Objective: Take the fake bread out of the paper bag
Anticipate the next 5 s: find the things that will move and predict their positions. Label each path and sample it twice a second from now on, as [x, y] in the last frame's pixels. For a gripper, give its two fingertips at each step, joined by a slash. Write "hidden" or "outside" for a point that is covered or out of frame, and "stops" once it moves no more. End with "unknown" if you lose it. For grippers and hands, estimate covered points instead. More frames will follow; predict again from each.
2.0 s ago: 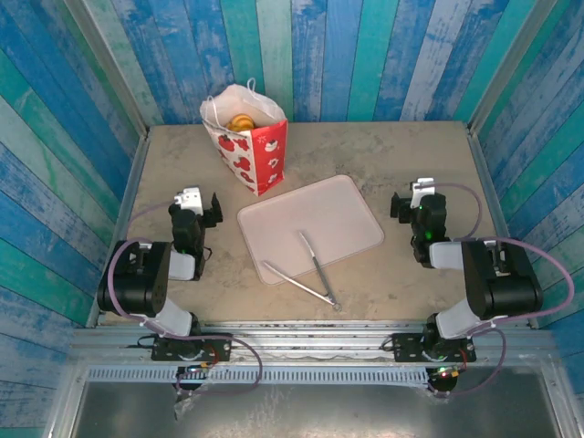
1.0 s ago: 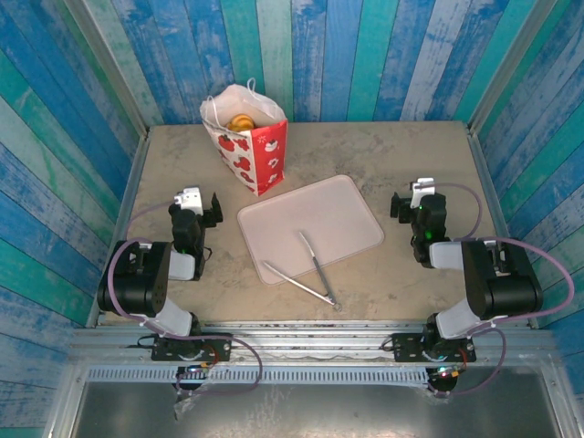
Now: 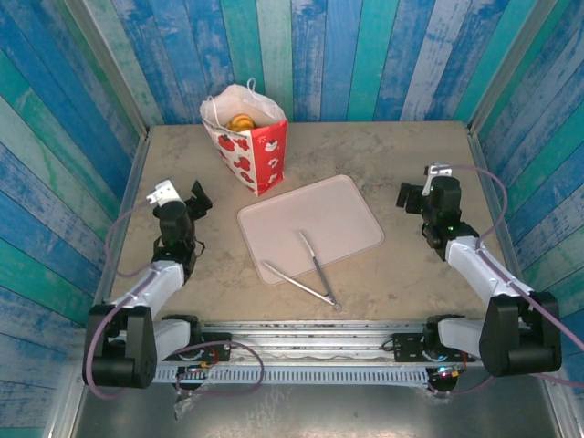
pale pink tray: [310, 229] [310, 229] [310, 229] [310, 229] [314, 228] [337, 223] [344, 221] stops
metal tongs with white tips: [310, 276] [310, 276] [310, 276] [310, 276] [312, 275] [327, 272] [331, 270] stops
robot's left gripper: [170, 196]/[197, 183] [202, 227]/[223, 212] [232, 243]/[253, 229] [240, 247]/[261, 231] [252, 240]/[273, 226] [273, 228]/[294, 215] [269, 218]/[291, 206] [211, 164]/[233, 144] [195, 110]/[218, 87] [201, 122]/[225, 99] [202, 129]/[221, 110]
robot's right gripper: [403, 185]/[436, 189] [387, 211]/[411, 212] [371, 223]/[395, 222] [371, 227]/[392, 227] [376, 224]/[395, 225] [388, 209]/[405, 214] [385, 203]/[405, 208] [384, 193]/[413, 200] stops

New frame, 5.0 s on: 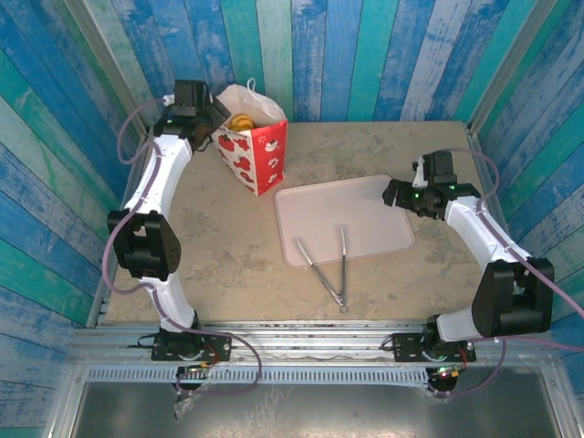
red and white paper bag: [247, 141] [247, 141] [248, 139] [237, 133] [233, 143] [239, 155] [245, 166] [245, 172] stops
yellow fake croissant: hidden hidden hidden [238, 134] [238, 152] [242, 166] [247, 180] [245, 186] stops
round ridged fake bread: [241, 126] [241, 126] [243, 124] [235, 120] [237, 133] [245, 146] [253, 159] [253, 164] stops
robot's left gripper: [202, 129]/[221, 110] [210, 128]/[221, 116] [216, 123]/[218, 121] [210, 103]/[210, 102] [209, 105]/[209, 105] [221, 115]/[221, 115] [245, 130]/[245, 130] [246, 137]/[246, 137] stops
robot's right gripper: [385, 195]/[414, 204] [383, 194]/[411, 203] [381, 196]/[410, 205] [377, 200]/[404, 207] [363, 215]/[390, 219] [357, 239]/[386, 239] [348, 274]/[377, 268] [337, 291]/[366, 280] [325, 295]/[354, 283] [316, 286]/[347, 276] [319, 282]/[341, 275]

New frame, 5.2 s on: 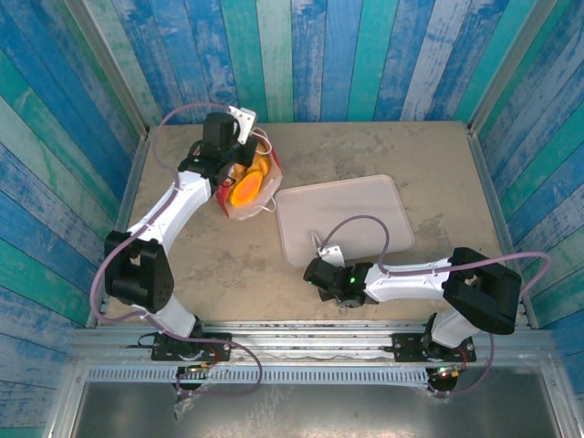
red and white paper bag: [246, 173] [247, 175] [249, 176] [252, 177] [256, 177] stops
metal tongs with white tips: [328, 270] [334, 252] [317, 231] [304, 225] [299, 220] [301, 210] [299, 202] [296, 194] stops
yellow fake croissant: [246, 188] [247, 189] [249, 191] [253, 192] [257, 192] stops
braided fake bread: [237, 172] [239, 174] [241, 176] [245, 178] [249, 180] stops
round ridged fake bread: [255, 166] [257, 168] [260, 169] [264, 168] [268, 168] [270, 168] stops
robot's left gripper: [248, 138]/[249, 138] [251, 141]/[251, 141] [253, 142]/[253, 142] [260, 142]/[260, 142] [264, 144]/[264, 144] [266, 146]/[266, 146] [268, 147]/[268, 147] [269, 147]/[269, 148] [270, 148]/[270, 148] [270, 148]/[270, 148] [267, 143]/[267, 143]
robot's right gripper: [325, 279]/[335, 276] [333, 265]/[339, 263] [316, 241]/[321, 239] [298, 238]/[306, 235] [299, 231]/[308, 228] [299, 219]/[309, 217] [298, 210]/[310, 208] [296, 203]/[309, 202] [293, 203]/[306, 202] [294, 202]/[303, 201] [292, 205]/[299, 203]

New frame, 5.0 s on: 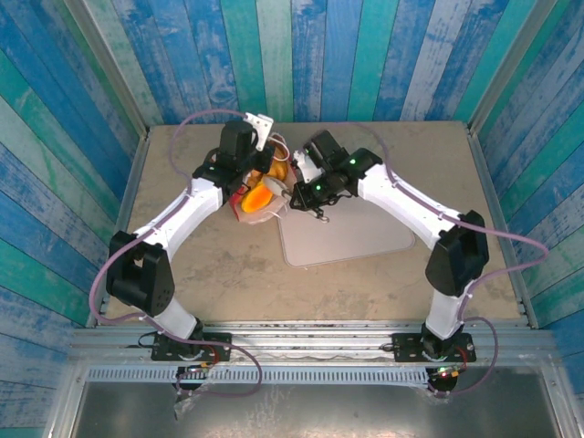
metal tongs with white tips: [294, 197] [323, 185] [370, 188] [392, 189] [404, 191] [401, 196] [401, 210] [394, 227] [390, 229] [386, 223] [386, 220]
yellow fake croissant: [258, 196] [285, 171] [340, 165] [373, 168] [393, 172] [389, 179] [388, 185] [381, 194] [371, 199] stops
robot's right gripper: [292, 205]/[299, 203] [316, 191]/[323, 188] [367, 191]/[376, 189] [400, 196]/[408, 196] [399, 195]/[407, 195] [398, 202]/[406, 202] [395, 216]/[406, 216] [388, 237]/[402, 237] [384, 238]/[398, 239] [379, 232]/[395, 233] [379, 230]/[391, 230]

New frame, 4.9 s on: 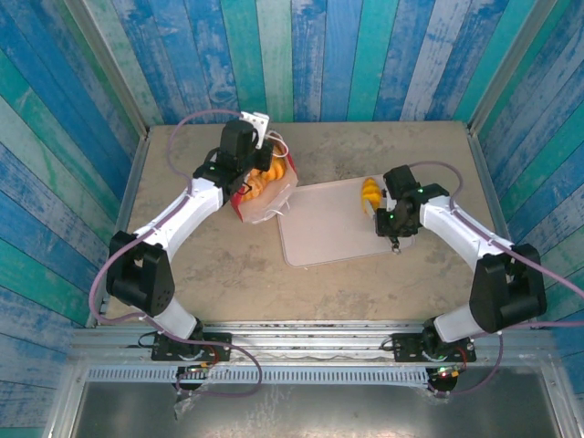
metal tongs with white tips: [384, 221] [392, 218] [396, 218] [390, 214] [354, 206] [314, 207] [303, 208] [289, 202] [284, 199] [279, 195] [286, 196]
yellow fake croissant: [370, 196] [381, 194] [388, 193] [388, 193] [388, 193] hidden hidden hidden hidden hidden hidden
robot's left gripper: [264, 141]/[264, 141] [264, 141]/[264, 141] [264, 141]/[264, 141] [264, 141]/[265, 141] [267, 142]/[267, 142] [270, 143]/[270, 143] [276, 149]/[276, 149] stops
robot's right gripper: [378, 231]/[391, 231] [389, 227]/[401, 227] [392, 227]/[409, 228] [387, 222]/[402, 223] [346, 214]/[359, 212] [312, 218]/[323, 215] [299, 216]/[310, 214] [288, 209]/[299, 208] [283, 204]/[295, 204] [278, 201]/[291, 202] [277, 201]/[287, 202]

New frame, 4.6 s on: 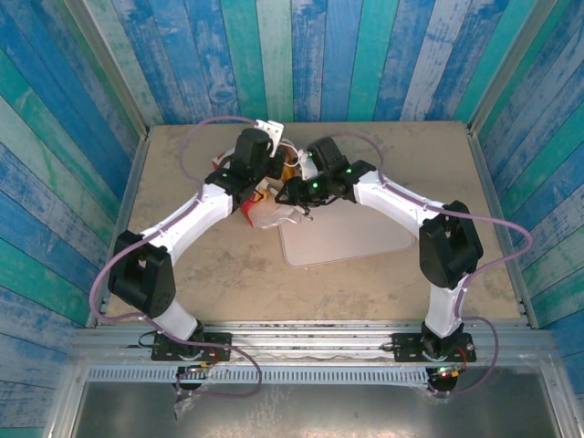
metal tongs with white tips: [278, 194] [288, 196] [298, 197] [308, 199] [335, 203] [358, 208] [371, 213] [381, 216] [379, 210] [381, 213] [382, 219]
braided fake bread: [259, 191] [263, 187] [268, 183] [272, 180] [300, 174] [324, 175] [343, 187] [359, 196] [359, 192] stops
round ridged fake bread: [279, 172] [276, 171] [274, 170] [271, 170] [270, 170] stops
robot's right gripper: [277, 200]/[290, 201] [278, 201]/[286, 202] [285, 200]/[292, 201] [303, 205]/[310, 205] [322, 209]/[330, 209] [367, 211]/[375, 212] [375, 221]/[382, 223] [374, 220]/[383, 224] [371, 215]/[385, 222] [374, 215]/[387, 221] [373, 231]/[382, 234]

